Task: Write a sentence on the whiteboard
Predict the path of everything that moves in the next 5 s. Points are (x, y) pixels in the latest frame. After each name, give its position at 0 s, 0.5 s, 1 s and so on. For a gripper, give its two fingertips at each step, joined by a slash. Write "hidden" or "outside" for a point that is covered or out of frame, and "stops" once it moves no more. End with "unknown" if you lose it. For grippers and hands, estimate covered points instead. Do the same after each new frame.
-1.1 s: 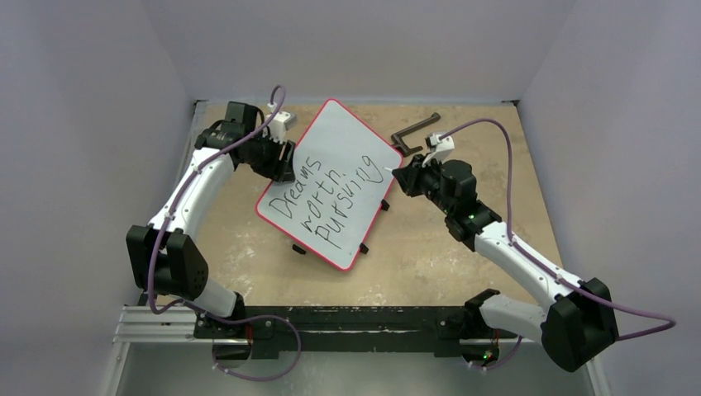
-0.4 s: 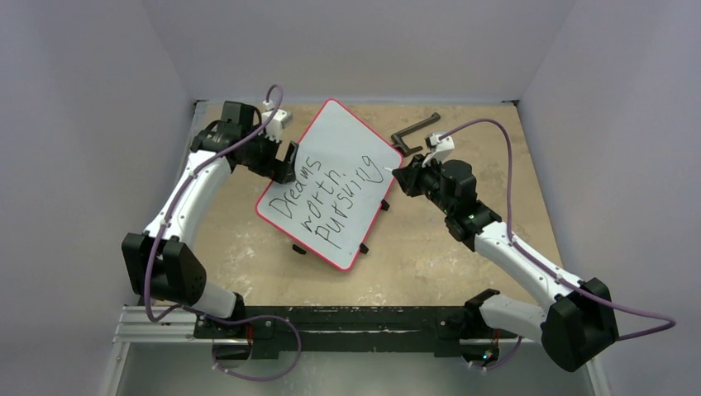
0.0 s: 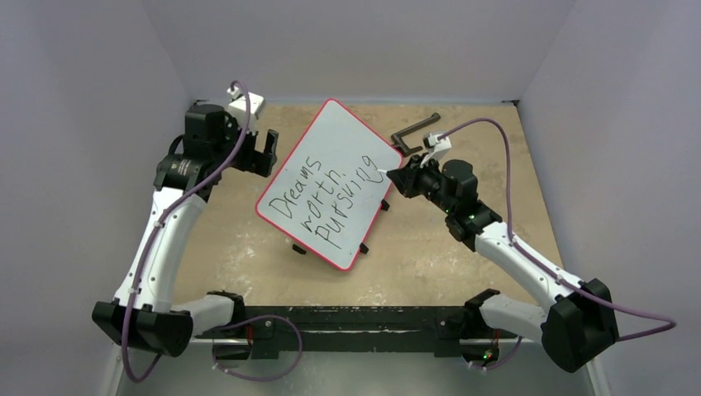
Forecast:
white marker pen: (400, 177) (402, 186) (404, 194) stops
small black marker cap: (299, 249) (299, 249) (299, 249) (299, 249) (299, 249) (299, 249) (299, 249) (299, 249) (298, 251) (291, 260) (288, 266)
robot's left gripper: (241, 144)/(276, 158) (225, 147)/(263, 159) (224, 209)/(259, 206) (253, 255)/(271, 244) (272, 245)/(287, 236) (276, 238)/(289, 231) (283, 254)/(293, 247) (286, 251)/(295, 242) (290, 249)/(295, 245) (284, 256)/(288, 254) (280, 264)/(287, 259)
robot's right gripper: (389, 172)/(391, 171) (387, 166)/(389, 165) (399, 190)/(401, 189) stops

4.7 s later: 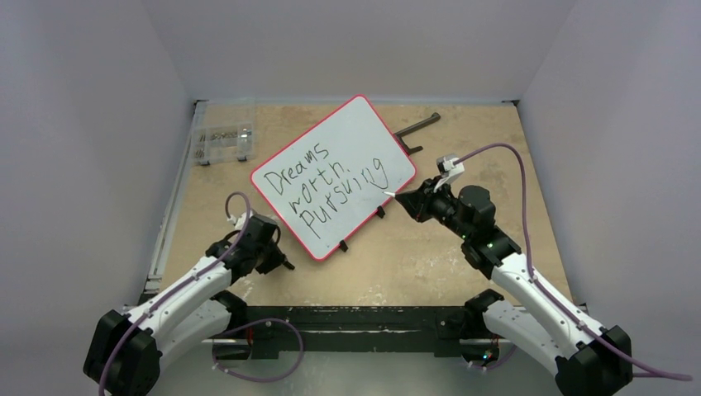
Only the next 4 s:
white marker pen: (405, 198) (405, 198) (402, 199) (383, 198) (388, 187) (396, 190) (395, 226) (388, 251) (381, 254)
small black marker cap: (288, 265) (288, 267) (290, 265) (424, 280) hidden hidden hidden hidden hidden
robot's left gripper: (279, 262)/(284, 259) (282, 262)/(287, 259) (285, 259)/(286, 258) (279, 237)/(280, 237) (289, 236)/(300, 232) (304, 227)/(315, 227) (312, 220)/(325, 223) stops
robot's right gripper: (398, 195)/(400, 194) (397, 194)/(400, 194) (395, 195)/(397, 194) (372, 201)/(373, 199) (383, 182)/(385, 181) (391, 183)/(393, 182) (387, 228)/(389, 228) (380, 239)/(382, 240) (375, 231)/(394, 237)

